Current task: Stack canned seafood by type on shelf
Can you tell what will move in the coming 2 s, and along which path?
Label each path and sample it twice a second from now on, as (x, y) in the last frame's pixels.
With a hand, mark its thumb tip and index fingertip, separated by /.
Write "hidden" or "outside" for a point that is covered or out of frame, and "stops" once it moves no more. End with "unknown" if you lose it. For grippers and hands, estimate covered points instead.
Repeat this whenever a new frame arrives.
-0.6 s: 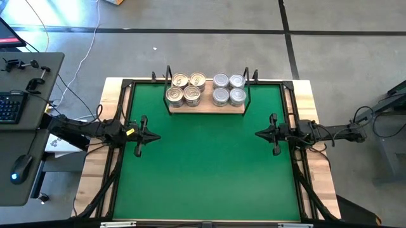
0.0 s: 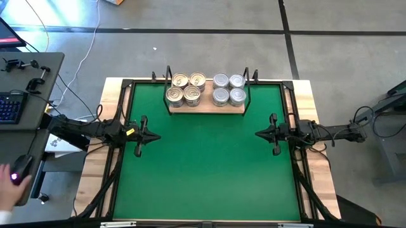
human hand: (30, 176)/(8, 165) (30, 173)/(13, 161) (29, 170)/(18, 158) stops

